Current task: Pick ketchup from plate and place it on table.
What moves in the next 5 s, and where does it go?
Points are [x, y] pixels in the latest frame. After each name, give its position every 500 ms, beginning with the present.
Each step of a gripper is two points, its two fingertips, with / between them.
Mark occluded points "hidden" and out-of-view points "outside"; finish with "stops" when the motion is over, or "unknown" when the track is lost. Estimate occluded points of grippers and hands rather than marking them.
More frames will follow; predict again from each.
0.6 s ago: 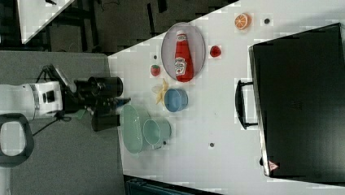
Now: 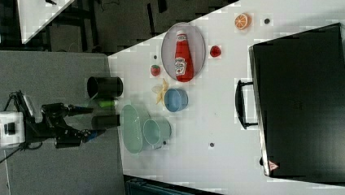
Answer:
red ketchup bottle: [184, 59] [184, 59] [184, 59] [183, 59] [179, 58] [176, 56] [174, 54] [144, 56] [164, 78] [187, 99] [199, 103]
black robot gripper: [105, 131]/[94, 110] [134, 110]/[125, 95] [163, 90]/[156, 81] [188, 71]/[183, 68] [190, 69]/[185, 66] [189, 67]/[183, 65] [187, 66]/[181, 64] [157, 73]/[151, 71] [175, 97]/[170, 94] [196, 121]/[191, 117] [204, 123]/[199, 119]

